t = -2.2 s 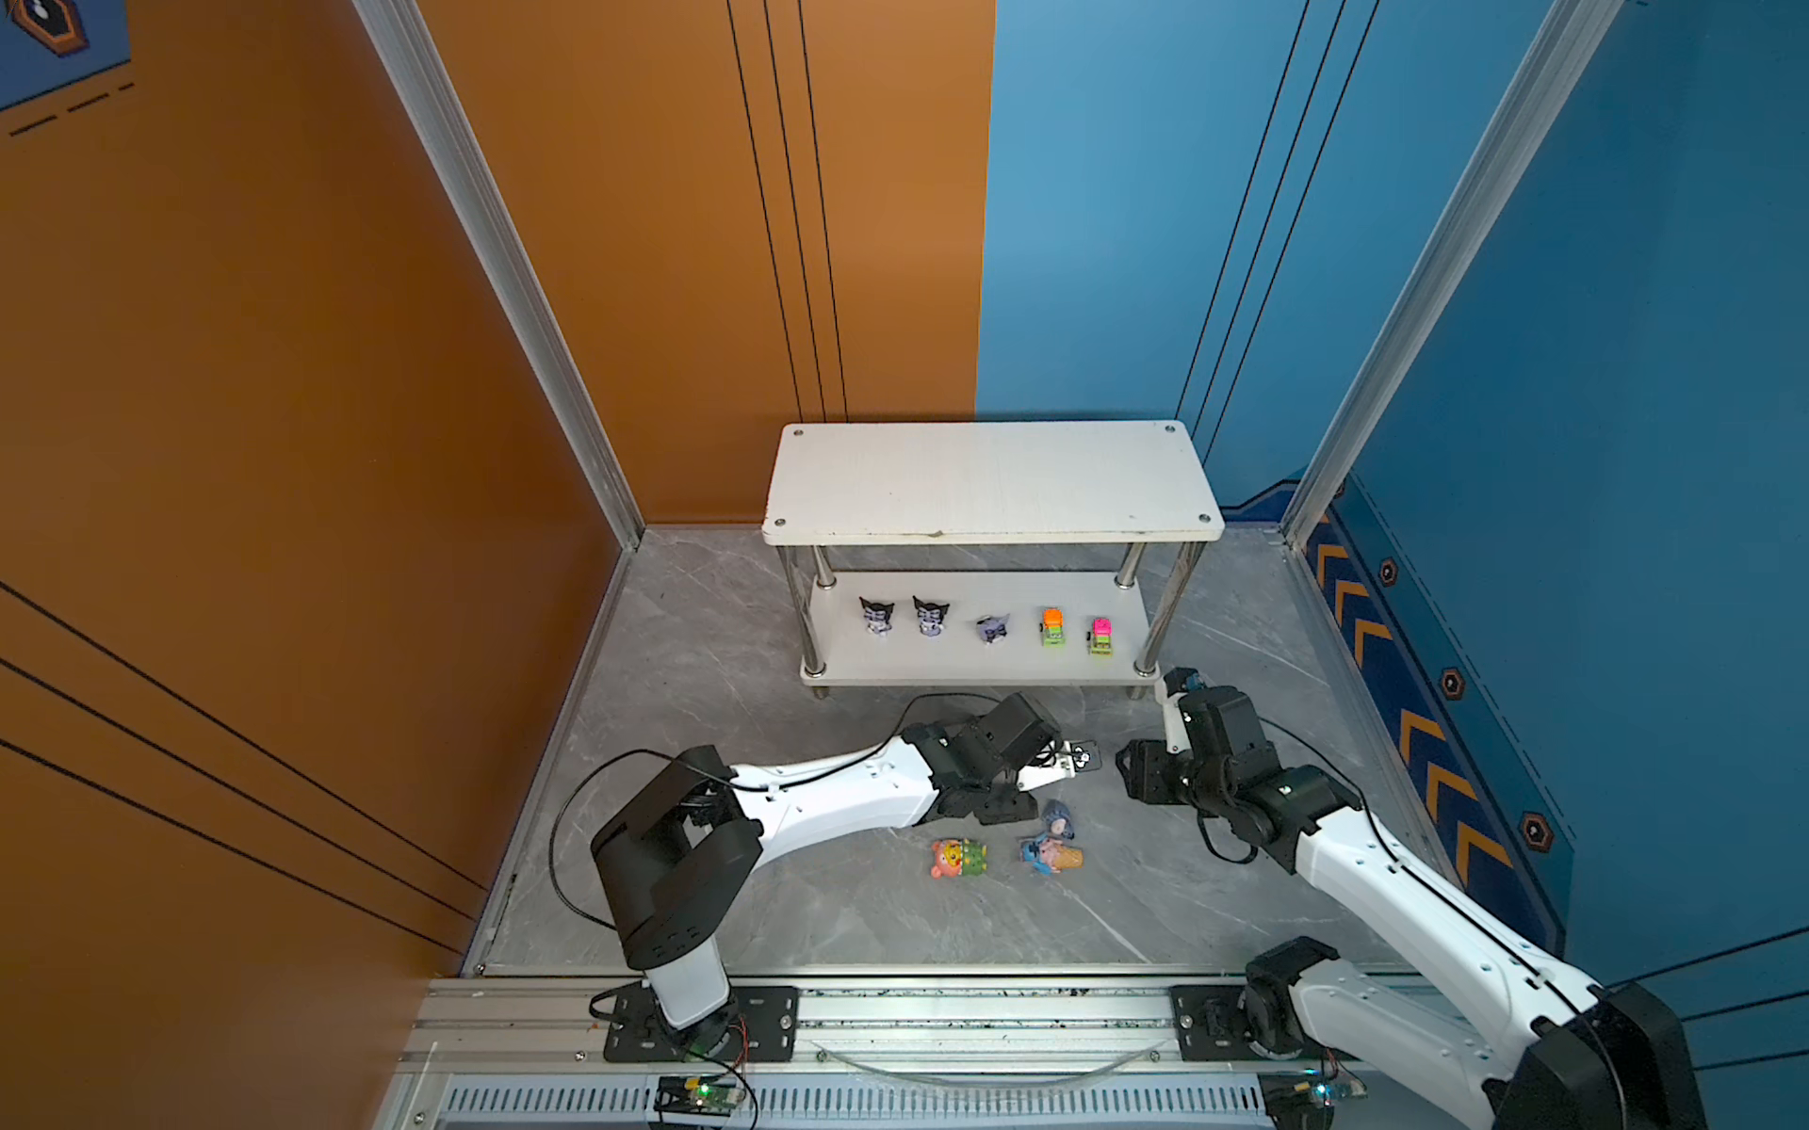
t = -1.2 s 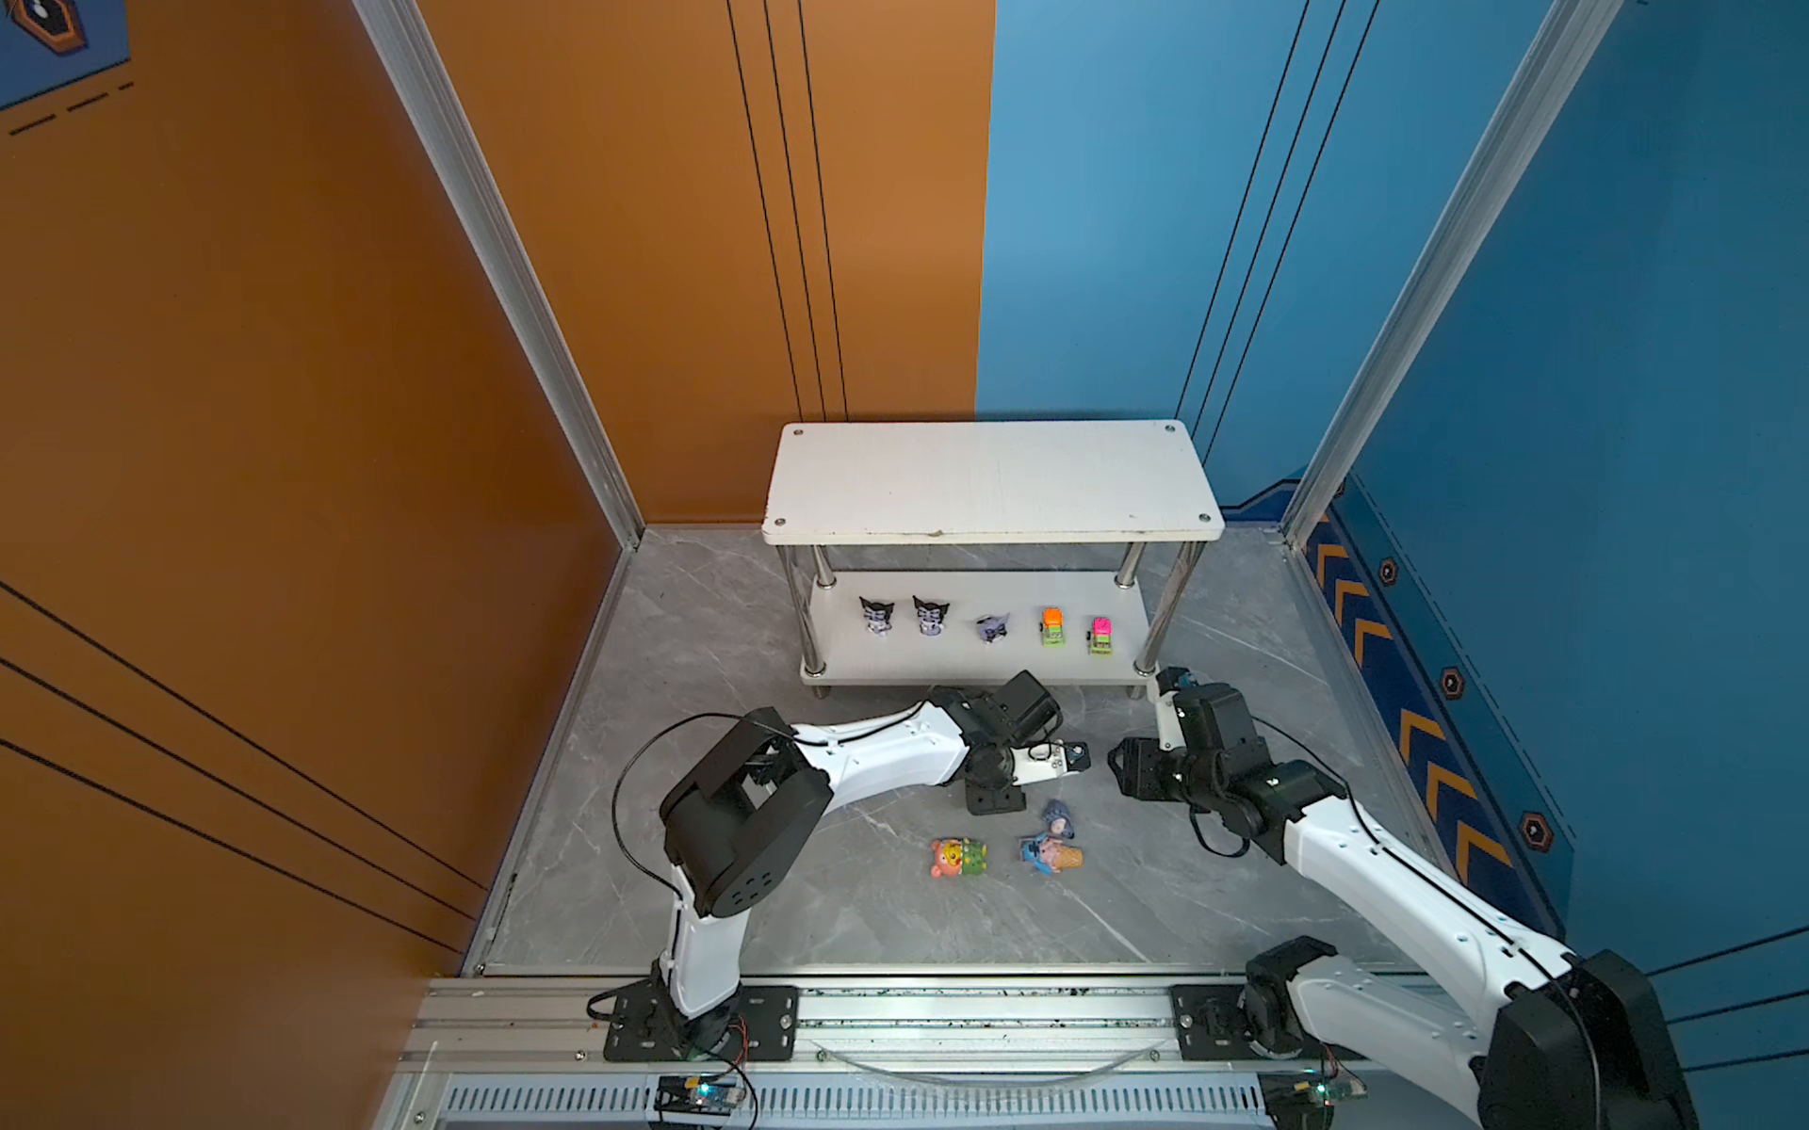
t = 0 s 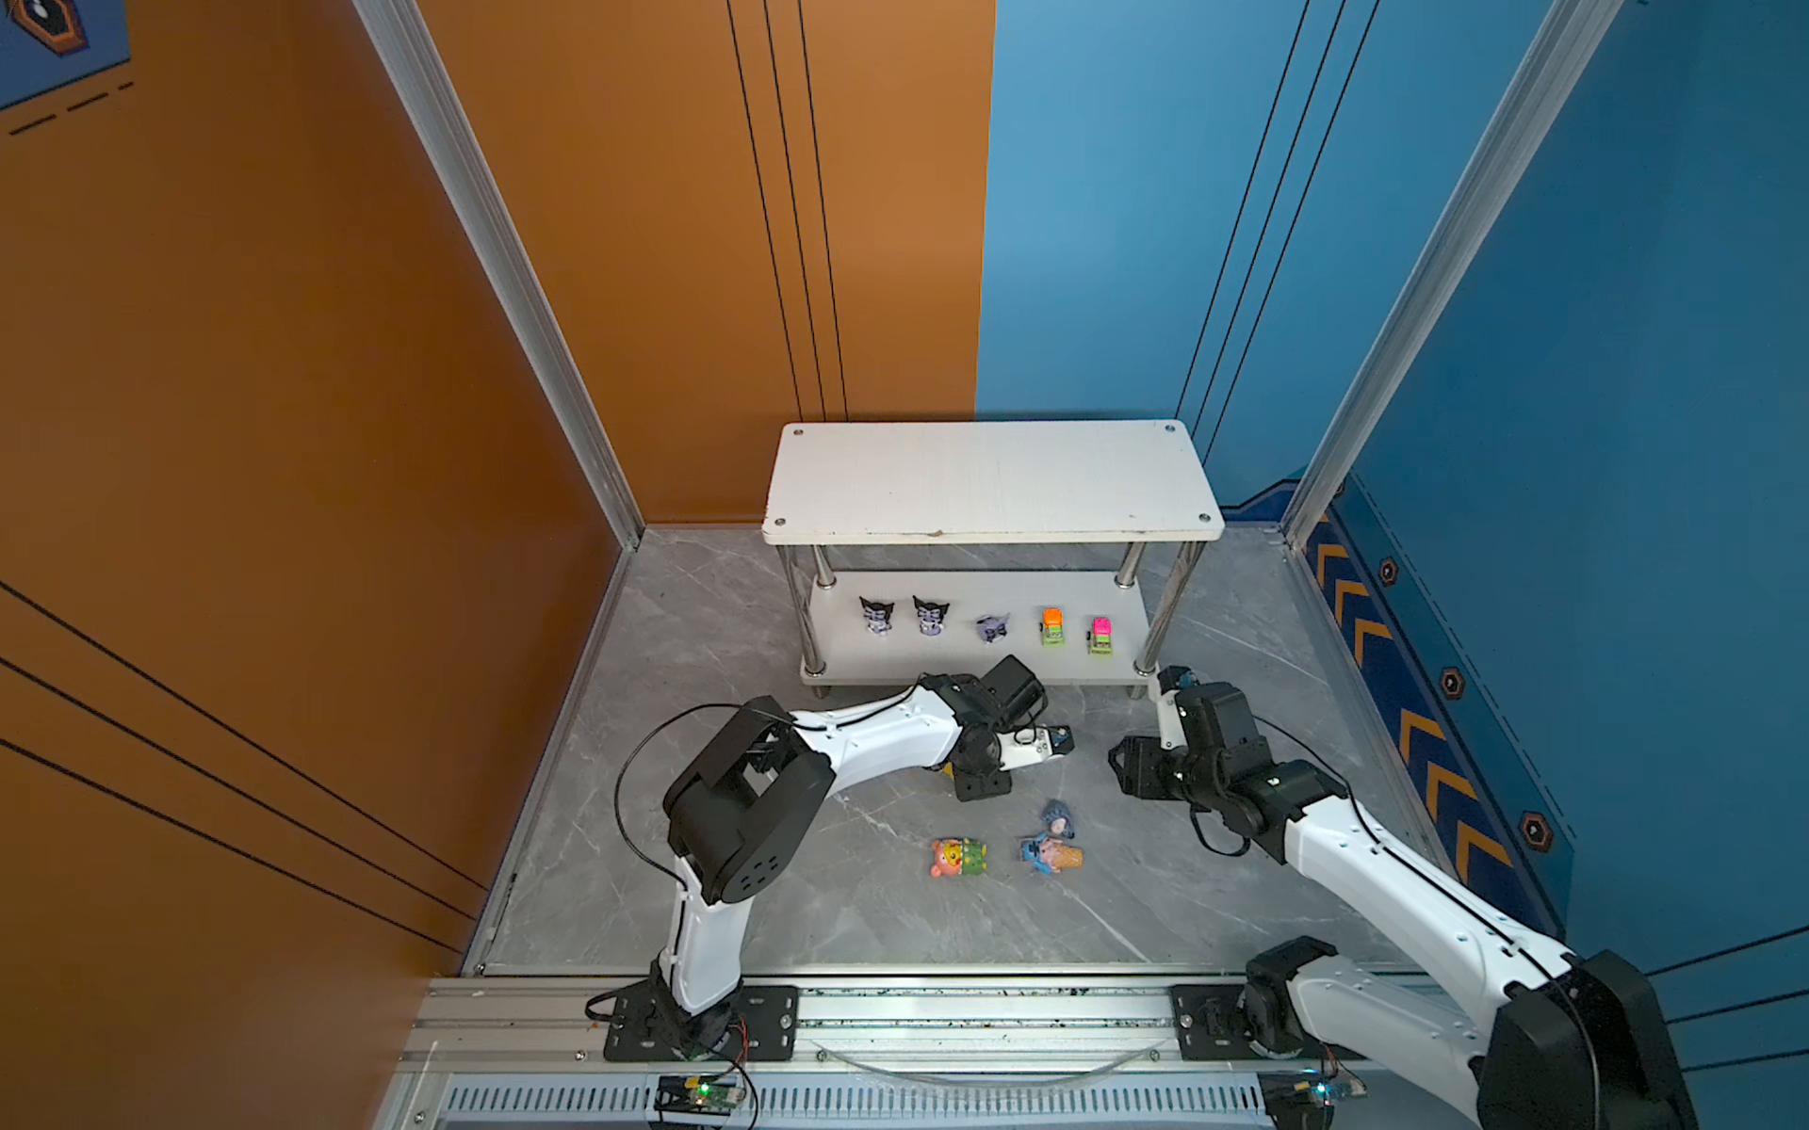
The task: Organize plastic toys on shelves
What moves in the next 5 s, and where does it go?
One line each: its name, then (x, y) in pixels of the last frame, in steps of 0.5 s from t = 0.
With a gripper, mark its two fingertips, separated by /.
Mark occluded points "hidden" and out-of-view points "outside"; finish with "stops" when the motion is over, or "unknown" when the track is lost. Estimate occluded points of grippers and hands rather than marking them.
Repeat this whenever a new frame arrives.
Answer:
orange spiky toy: (955, 768) (955, 768) hidden hidden hidden hidden hidden hidden hidden hidden (947, 644)
robot's left gripper: (987, 757)/(992, 784) (987, 766)/(992, 783) (961, 717)/(980, 783) (953, 734)/(967, 794) (956, 747)/(967, 791) (966, 756)/(975, 787) (962, 768)/(974, 807) (964, 762)/(976, 799) (964, 766)/(973, 794) (962, 734)/(975, 763) (935, 626)/(956, 657)

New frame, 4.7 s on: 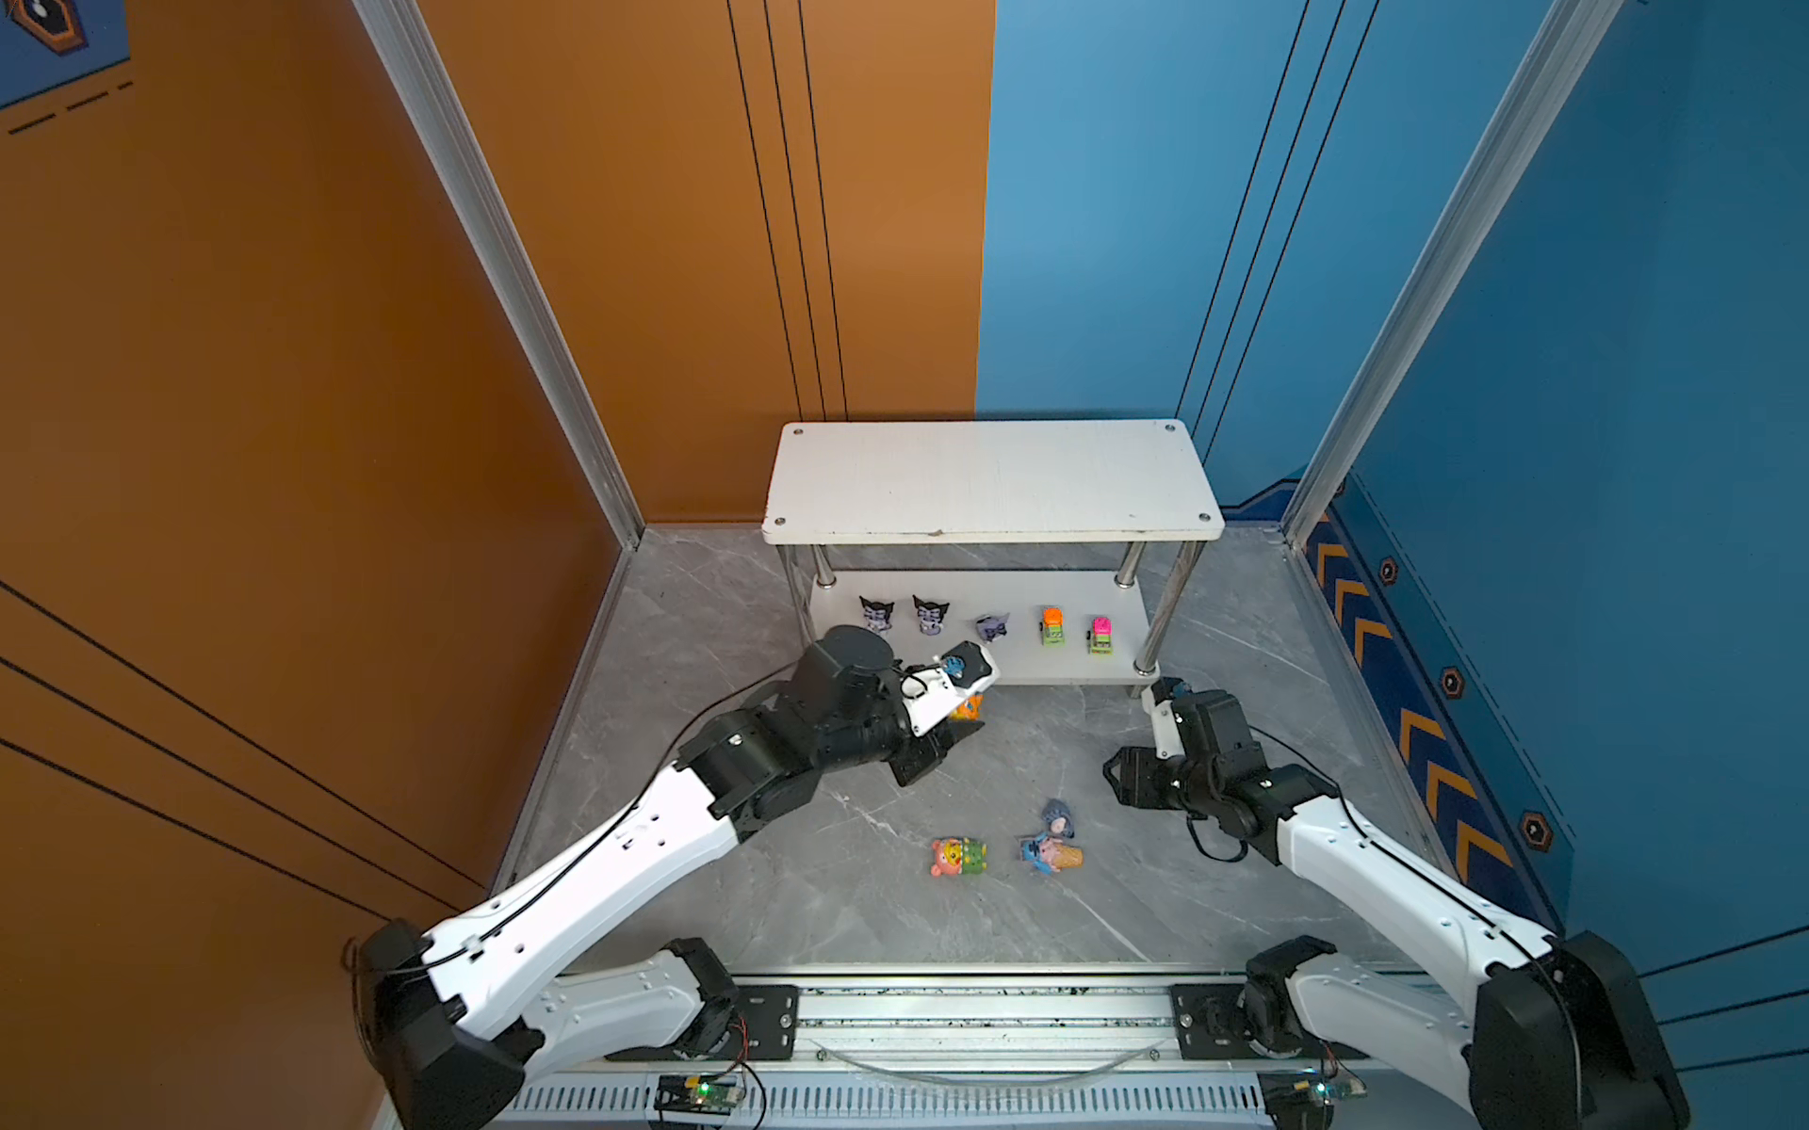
orange spiky toy: (964, 706) (936, 602) (910, 503) (872, 459) stops
robot's left gripper: (961, 691)/(978, 723) (934, 589)/(956, 618) (908, 488)/(933, 517) (867, 442)/(893, 465) (861, 439)/(886, 459) (859, 437)/(884, 456) (852, 435)/(891, 463) (839, 428)/(901, 473) (848, 456)/(915, 517) (898, 614)/(963, 697) (782, 734)/(861, 760)
robot's right gripper: (1105, 771)/(1143, 772) (1102, 768)/(1139, 769) (1100, 768)/(1137, 769) (1101, 768)/(1138, 769) (1097, 770)/(1134, 772) (1094, 766)/(1131, 768) (1093, 765)/(1130, 767) (1091, 766)/(1128, 768) (1091, 762)/(1129, 764) (1091, 767)/(1129, 766) (967, 811)/(993, 772)

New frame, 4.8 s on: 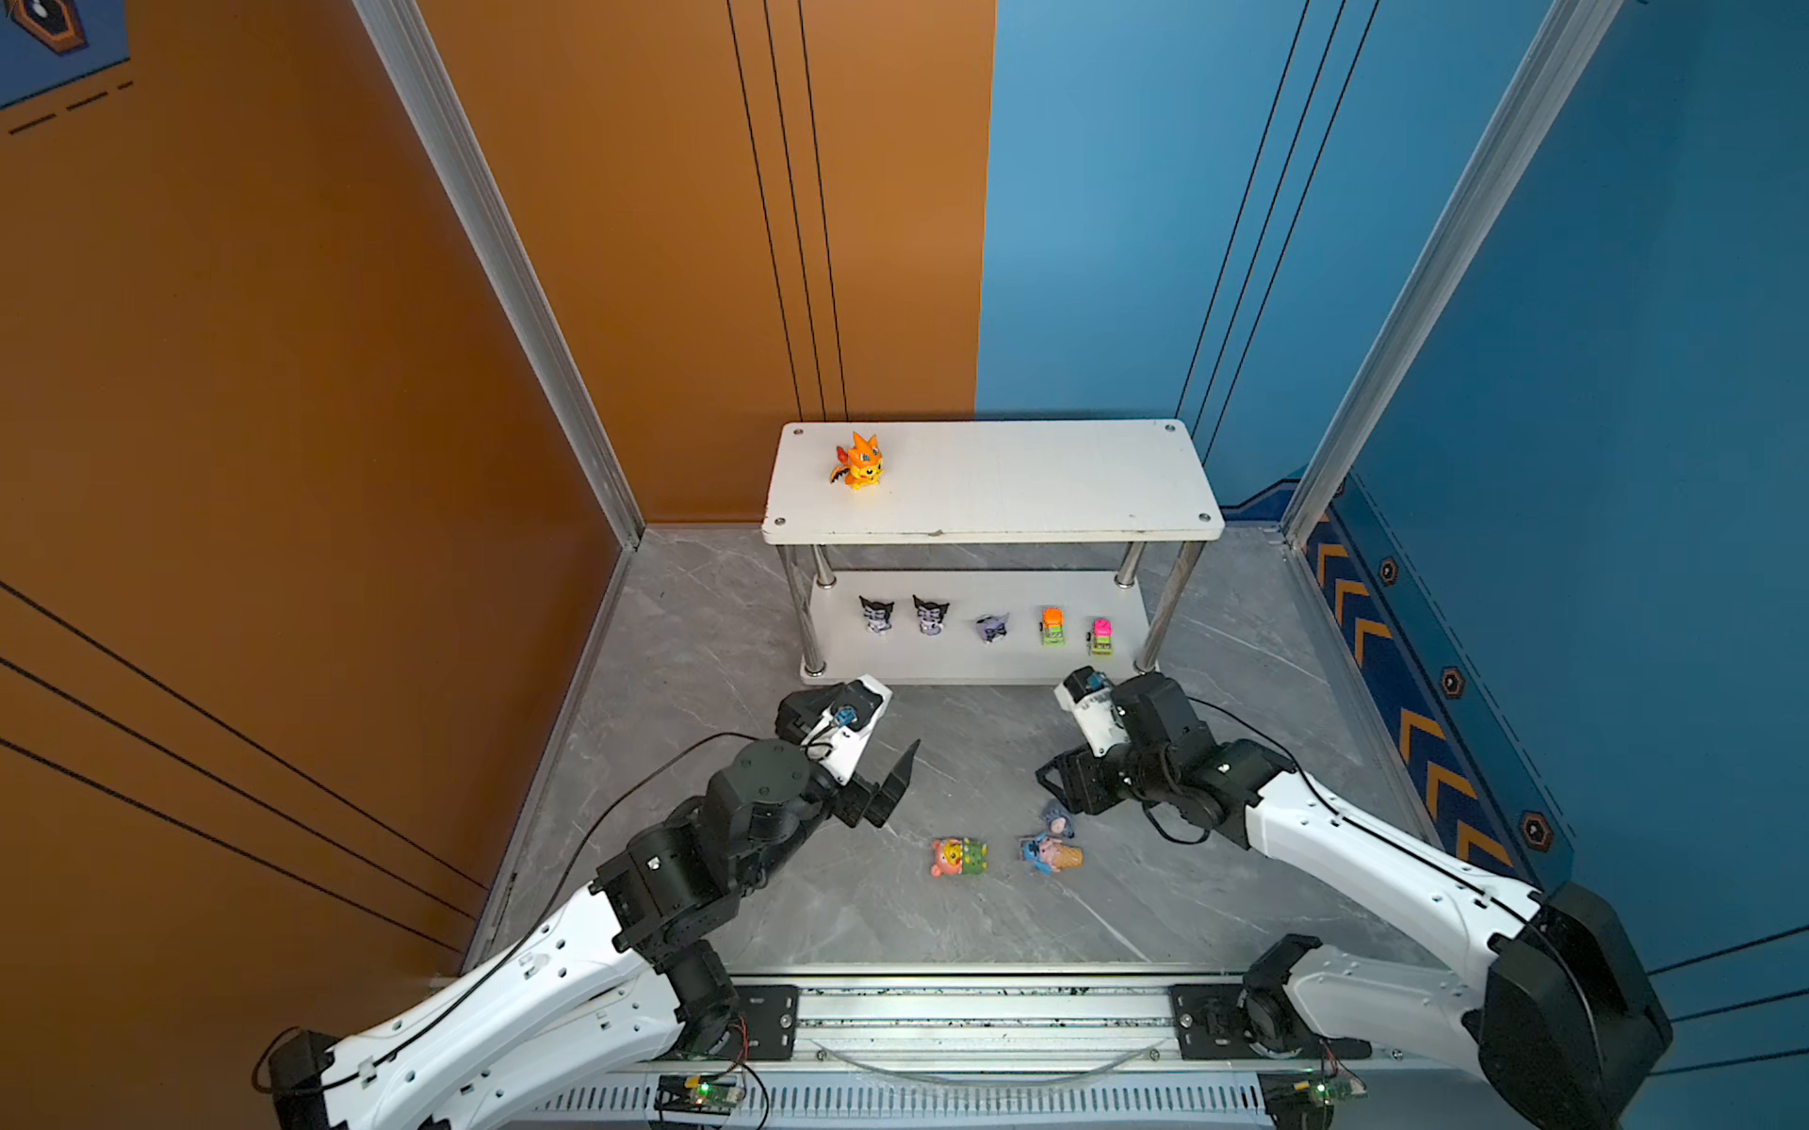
pink and green toy: (958, 856) (958, 856) (958, 856) (958, 856) (958, 856) (958, 856) (950, 803) (960, 654) (986, 463) (984, 438) (967, 440)
robot's left gripper: (843, 688)/(915, 742) (727, 771)/(808, 769) (713, 795)/(790, 783) (720, 794)/(794, 781) stops
robot's right gripper: (1039, 777)/(1074, 761) (951, 865)/(963, 815) (964, 875)/(969, 825) (956, 886)/(961, 839) (951, 879)/(954, 843) (955, 881)/(959, 848) (949, 852)/(955, 821) (956, 661)/(979, 629) (965, 464)/(999, 451) (968, 431)/(1002, 425) (952, 435)/(985, 431)

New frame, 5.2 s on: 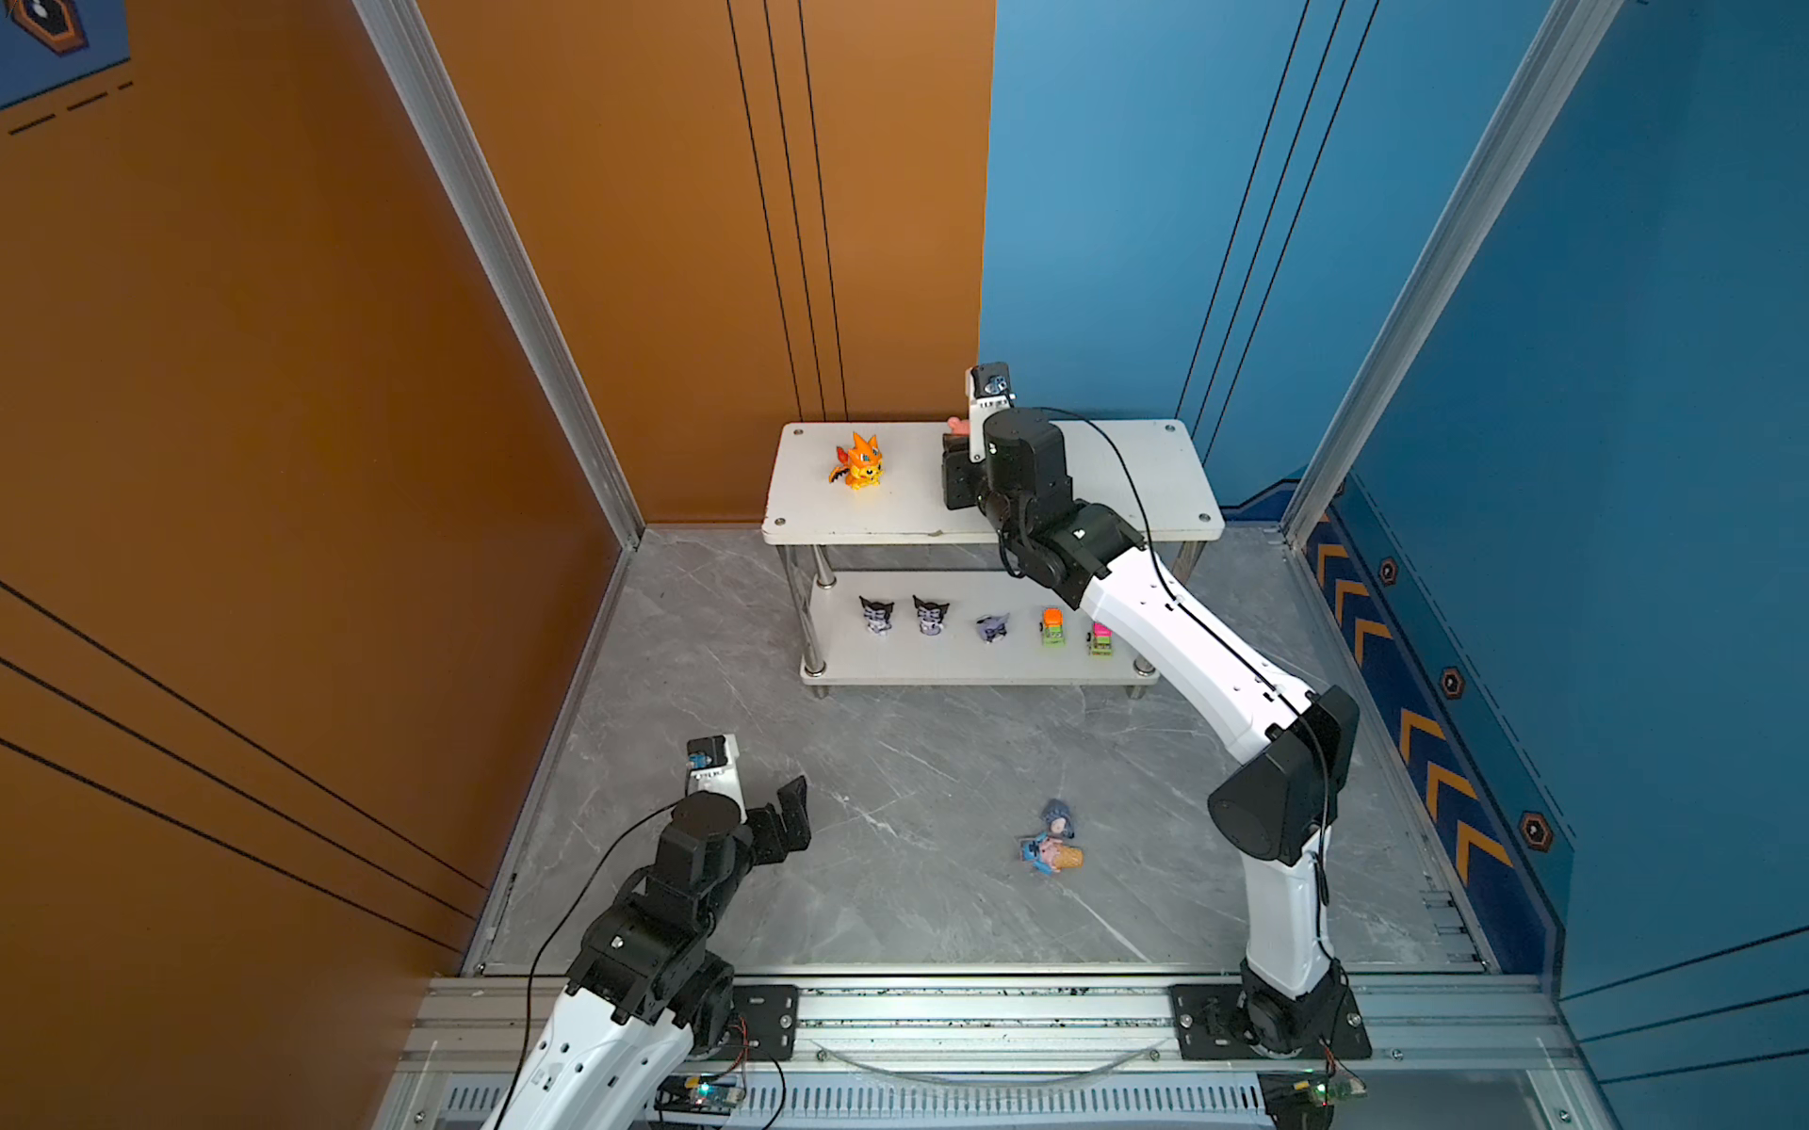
robot's right gripper: (949, 436)/(982, 431) (941, 439)/(973, 434) (939, 440)/(972, 434) (928, 450)/(972, 443) (929, 451)/(985, 441) (949, 437)/(1009, 427) (1050, 521)/(1114, 504) (1061, 799)/(1102, 770) (1035, 874)/(1062, 833) (1030, 875)/(1054, 835) (1032, 871)/(1049, 840)

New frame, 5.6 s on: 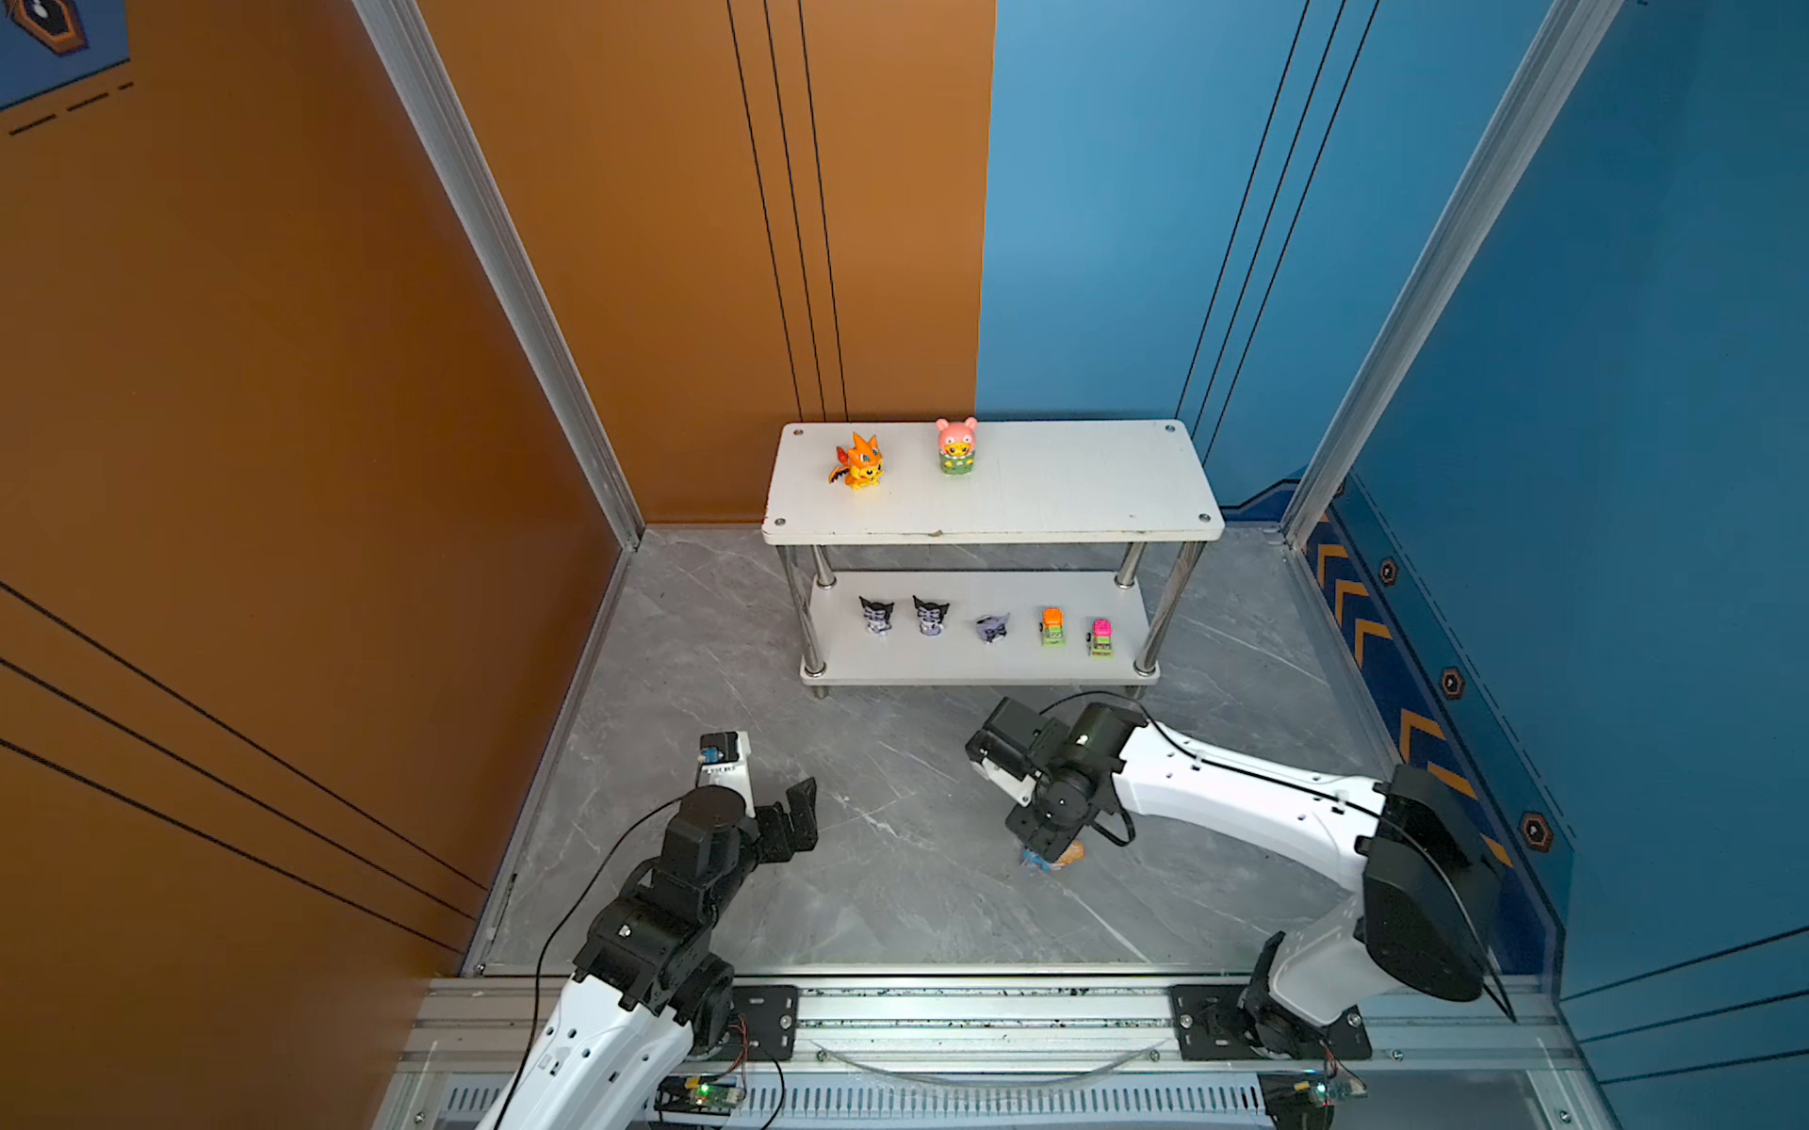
blue and orange cone toy: (1052, 853) hidden (1052, 853) hidden hidden (1011, 784) (997, 761) (981, 732) stops
robot's left gripper: (741, 791)/(813, 785) (742, 791)/(814, 785) (742, 791)/(814, 785) (742, 791)/(814, 785) (743, 791)/(814, 785) (781, 778)/(844, 776) (907, 723)/(944, 731) (950, 732)/(988, 742) (967, 723)/(993, 732) stops
robot's right gripper: (1036, 835)/(1048, 819) (1036, 877)/(1058, 834) (1043, 879)/(1061, 833) (1045, 876)/(1057, 840) (1036, 870)/(1047, 840) (1015, 806)/(1027, 784) (996, 786)/(1007, 761) (981, 760)/(993, 735) stops

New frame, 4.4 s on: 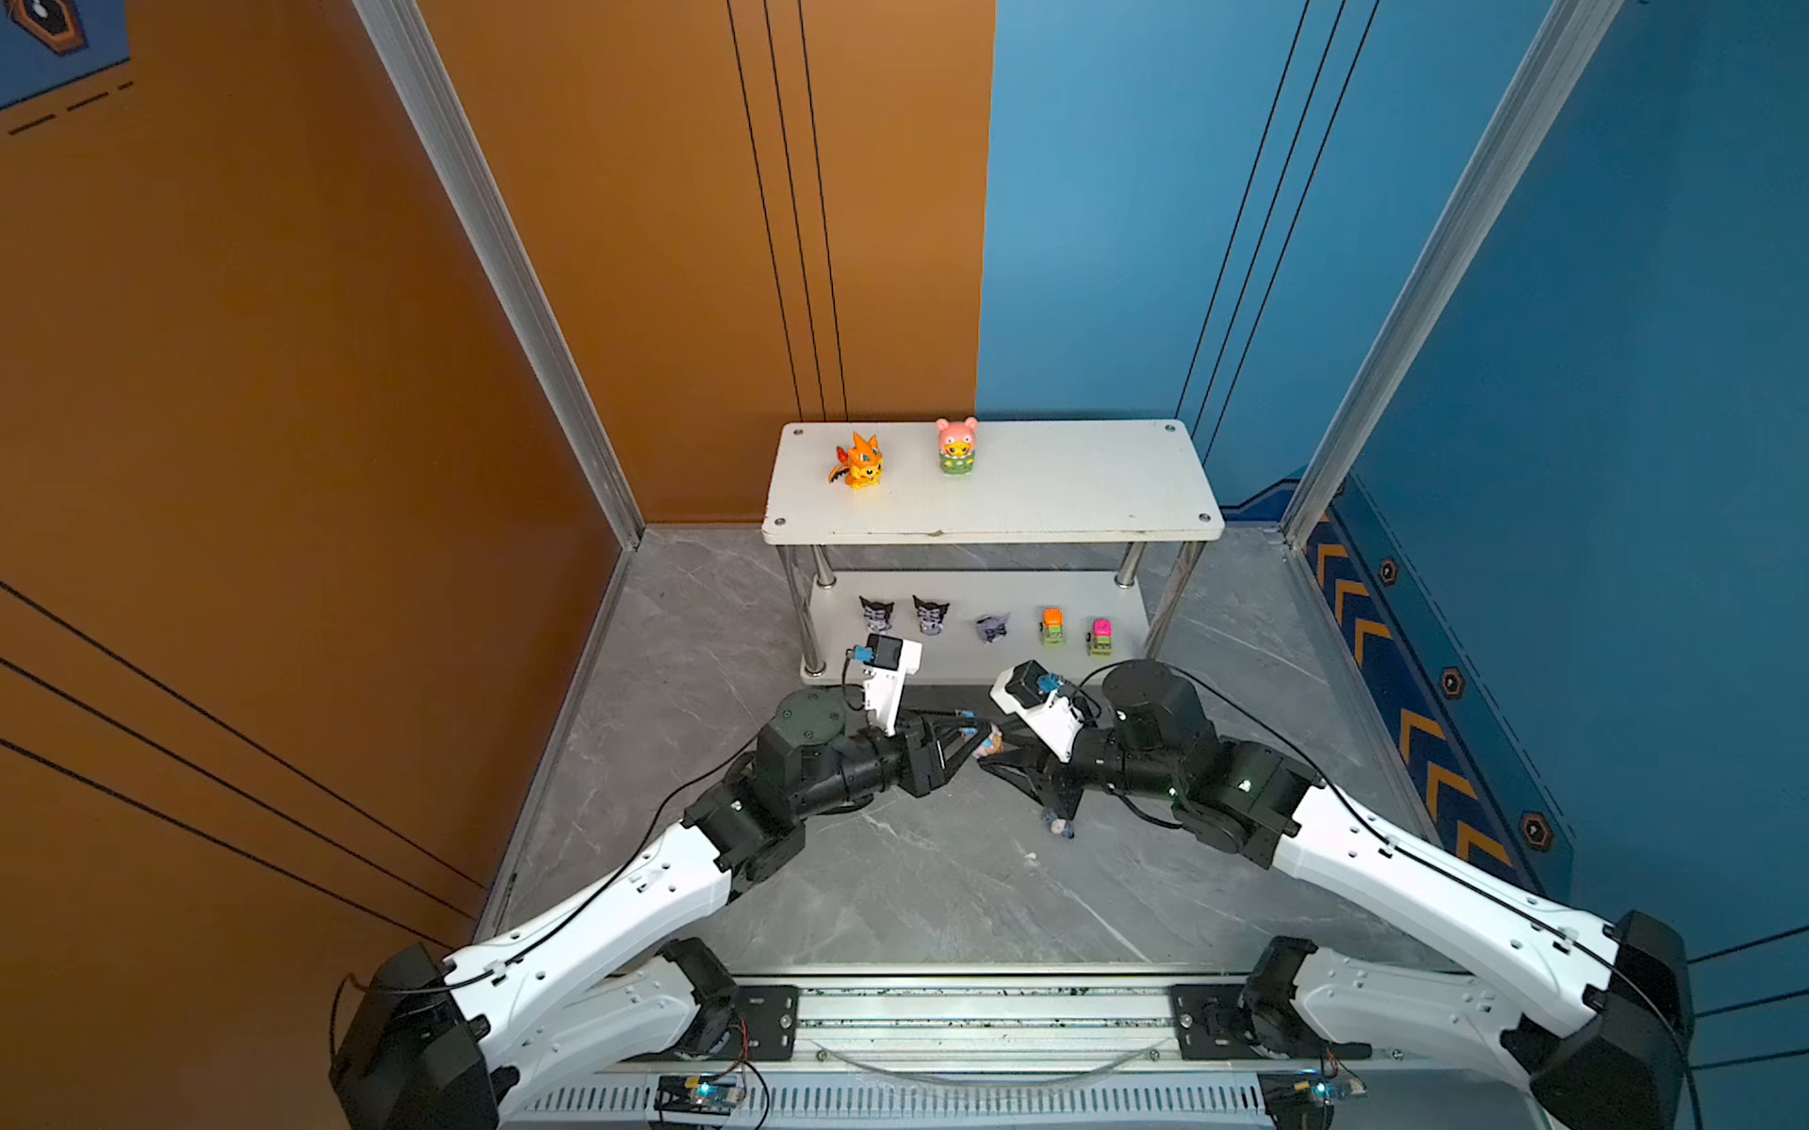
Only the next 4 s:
blue and orange cone toy: (984, 737) (984, 740) (984, 740) (1012, 664) (1040, 588) (1044, 517) (1042, 544) (1000, 622) (968, 660)
robot's left gripper: (971, 721)/(990, 728) (972, 719)/(987, 725) (972, 720)/(988, 726) (968, 706)/(985, 713) (1000, 594)/(1020, 604) (1044, 467)/(1068, 478) (1022, 489)/(1045, 498) (973, 595)/(997, 609) (953, 628)/(977, 642)
robot's right gripper: (981, 762)/(993, 737) (983, 763)/(995, 738) (984, 764)/(996, 740) (989, 780)/(1013, 731) (1009, 799)/(1034, 753) (1013, 811)/(1039, 768) (1051, 770)/(1088, 729) (1049, 712)/(1094, 661) (963, 730)/(994, 667)

